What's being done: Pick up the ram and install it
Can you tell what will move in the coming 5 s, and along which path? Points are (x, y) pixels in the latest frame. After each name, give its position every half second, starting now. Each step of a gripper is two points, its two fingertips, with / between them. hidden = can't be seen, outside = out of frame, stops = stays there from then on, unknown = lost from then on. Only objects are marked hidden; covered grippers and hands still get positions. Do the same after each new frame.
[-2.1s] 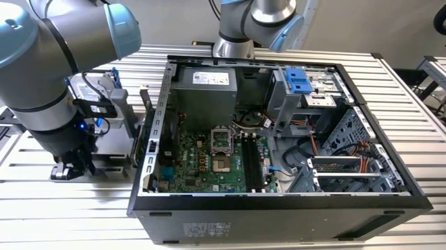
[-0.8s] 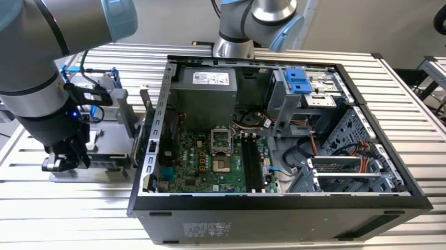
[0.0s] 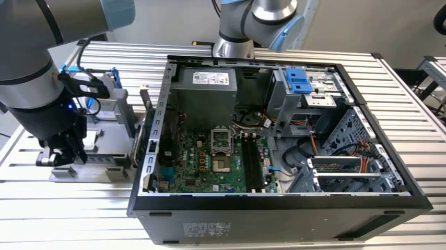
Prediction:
RAM stick: (79, 160) (78, 159) (77, 157) (76, 155) (75, 154) (74, 152) (73, 149) (71, 147) (70, 145) (69, 142) (68, 141)
gripper: (79, 161)/(79, 161) (78, 159)/(78, 159) (77, 157)/(77, 157) (76, 156)/(76, 156) (75, 155)/(75, 155) (73, 153)/(73, 153) (72, 150)/(72, 150) (70, 147)/(70, 147) (68, 145)/(68, 145) stops

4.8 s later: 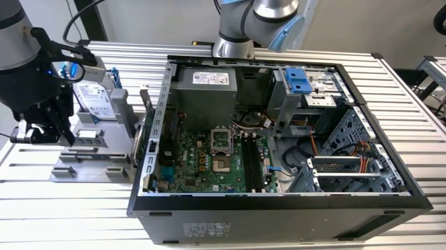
RAM stick: (68, 142) (68, 141) (67, 138) (65, 133) (60, 127) (56, 121) (51, 116) (47, 111) (47, 108) (53, 108) (60, 108)
gripper: (66, 142)/(66, 142) (66, 141)/(66, 141) (65, 139)/(65, 139) (62, 134)/(62, 134) (57, 127)/(57, 127) (53, 122)/(53, 122) (49, 116)/(49, 116) (45, 110)/(45, 110) (44, 108)/(44, 108) (47, 108)/(47, 108) (55, 108)/(55, 108)

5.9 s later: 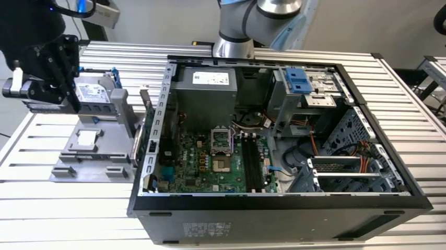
RAM stick: (71, 108) (81, 108) (91, 109) (100, 109) (109, 109) (117, 109) (125, 109) (135, 109) (145, 109) (157, 109) (165, 109)
gripper: (72, 108)/(72, 108) (83, 108)/(83, 108) (92, 109)/(92, 109) (100, 109)/(100, 109) (109, 109)/(109, 109) (118, 109)/(118, 109) (128, 109)/(128, 109) (137, 109)/(137, 109) (147, 109)/(147, 109) (157, 109)/(157, 109) (166, 110)/(166, 110)

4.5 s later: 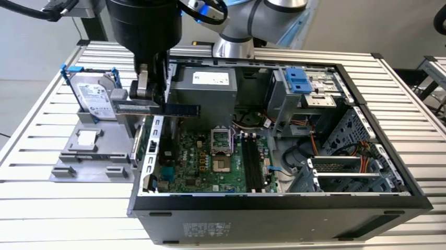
RAM stick: (157, 109) (165, 109) (173, 109) (183, 109) (192, 109) (200, 109) (209, 109) (217, 109) (226, 109) (234, 110) (242, 110)
gripper: (157, 109)/(157, 109) (166, 110)/(166, 110) (175, 110)/(175, 110) (185, 110)/(185, 110) (193, 110)/(193, 110) (202, 110)/(202, 110) (210, 110)/(210, 110) (219, 110)/(219, 110) (227, 110)/(227, 110) (235, 110)/(235, 110) (243, 110)/(243, 110)

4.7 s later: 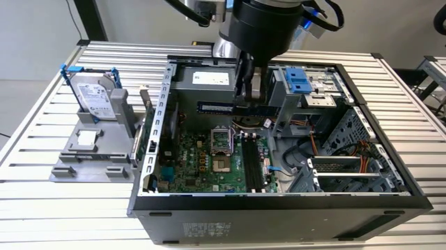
RAM stick: (238, 110) (245, 110) (253, 110) (260, 110) (267, 110) (273, 110) (280, 110) (285, 109) (288, 107) stops
gripper: (238, 110)/(238, 110) (246, 111)/(246, 111) (253, 111)/(253, 111) (260, 111)/(260, 111) (267, 111)/(267, 111) (275, 111)/(275, 111) (282, 111)/(282, 111) (288, 111)/(288, 111) (288, 109)/(288, 109) (287, 107)/(287, 107) (287, 105)/(287, 105)

